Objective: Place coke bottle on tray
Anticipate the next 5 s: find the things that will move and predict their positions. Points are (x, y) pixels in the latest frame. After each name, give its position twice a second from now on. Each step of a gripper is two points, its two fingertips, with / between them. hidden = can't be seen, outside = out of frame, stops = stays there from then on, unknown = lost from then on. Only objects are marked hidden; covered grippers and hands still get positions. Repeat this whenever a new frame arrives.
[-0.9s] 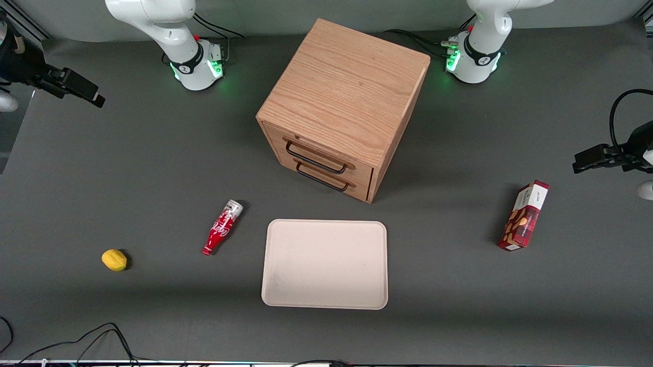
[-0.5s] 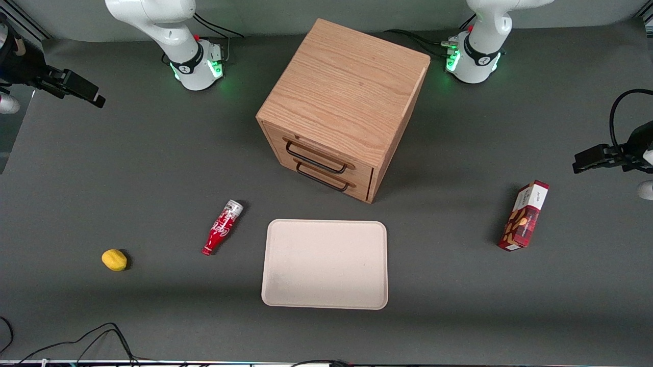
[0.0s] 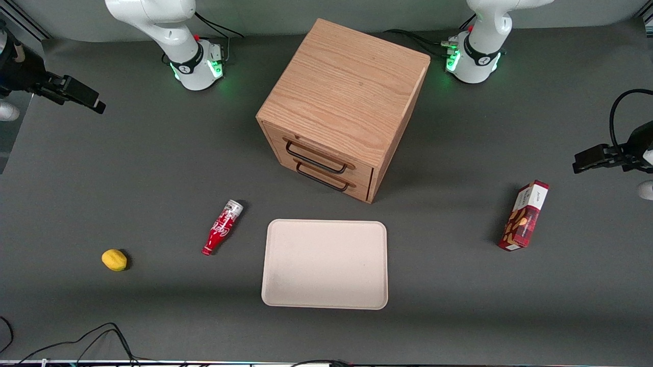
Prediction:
red coke bottle: (223, 225) (223, 225) (223, 225) (223, 225) (223, 226) (223, 226) (223, 227) (216, 230) (217, 239) (266, 255) (279, 260)
gripper: (67, 101)/(103, 109) (124, 153)/(154, 168) (200, 215)/(222, 233) (217, 218)/(238, 232) (218, 217)/(238, 230) (218, 217)/(239, 230) (225, 220)/(237, 227) (216, 223)/(229, 230) (205, 222)/(222, 229) (269, 246)/(285, 247) (278, 251)/(292, 252)

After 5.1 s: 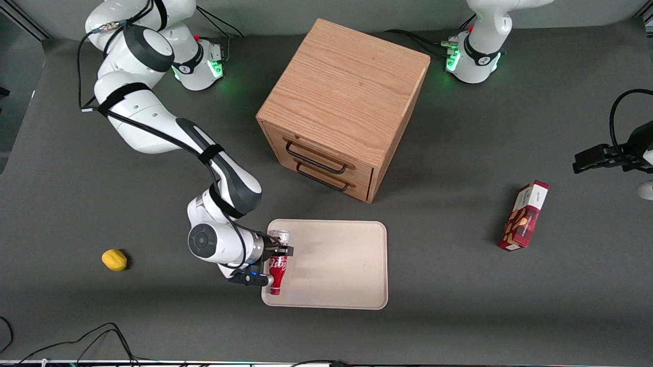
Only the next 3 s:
gripper: (276, 252)/(291, 253) (276, 253)/(290, 253) (275, 255)/(296, 255) (272, 255)/(297, 256) (258, 263)/(286, 263) (166, 226)/(203, 230) (79, 158)/(113, 173)

